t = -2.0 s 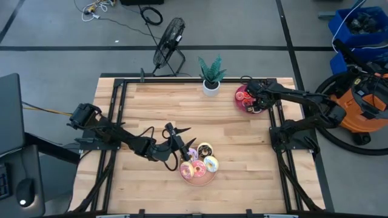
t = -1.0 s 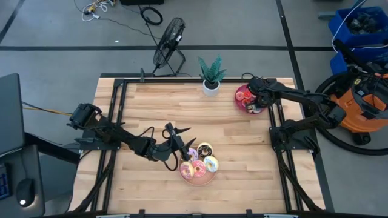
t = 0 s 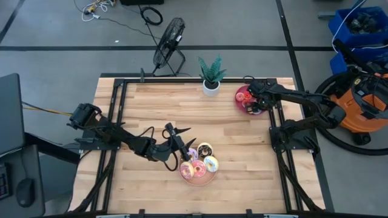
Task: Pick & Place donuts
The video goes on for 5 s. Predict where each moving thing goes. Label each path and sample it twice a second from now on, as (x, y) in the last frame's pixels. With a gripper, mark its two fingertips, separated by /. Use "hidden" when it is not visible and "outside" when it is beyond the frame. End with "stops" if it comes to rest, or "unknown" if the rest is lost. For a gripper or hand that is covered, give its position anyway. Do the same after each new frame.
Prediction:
small chocolate donut with white drizzle: (250, 108) (251, 108) (251, 105) (252, 104) (254, 104) stops
robot's left gripper: (191, 128)/(196, 138) (191, 128)/(196, 138) (190, 128)/(196, 138) (190, 128)/(196, 138) (190, 128)/(196, 137) (190, 128)/(195, 137) (179, 129)/(181, 134) (177, 128)/(177, 128) (162, 116)/(162, 116) (156, 120)/(156, 120) (151, 116)/(151, 116)
robot's right gripper: (256, 110)/(262, 109) (259, 109)/(260, 109) (264, 106)/(264, 106) (265, 103)/(265, 103) (264, 104)/(268, 104) (259, 101)/(267, 98) (233, 128)/(234, 123) (229, 138)/(228, 137) (236, 135)/(236, 135) (244, 136)/(244, 136) (250, 137)/(250, 137)

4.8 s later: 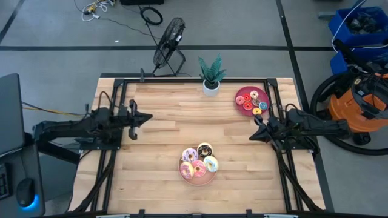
robot's left gripper: (153, 116)/(153, 116) (148, 118)/(148, 118) (151, 122)/(151, 122) (151, 127)/(151, 127) (152, 126)/(152, 127) (151, 126)/(151, 126) (151, 126)/(151, 126) (151, 129)/(151, 129) (151, 129)/(151, 129) (153, 135)/(153, 135) (153, 135)/(153, 135)
robot's right gripper: (250, 139)/(249, 139) (246, 137)/(246, 137) (245, 135)/(245, 135) (243, 132)/(243, 132) (242, 125)/(242, 125) stops

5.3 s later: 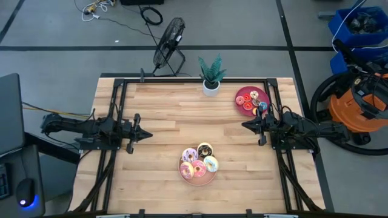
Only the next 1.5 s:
robot's left gripper: (153, 135)/(153, 135) (153, 129)/(153, 129) (150, 126)/(150, 126) (151, 126)/(151, 126)

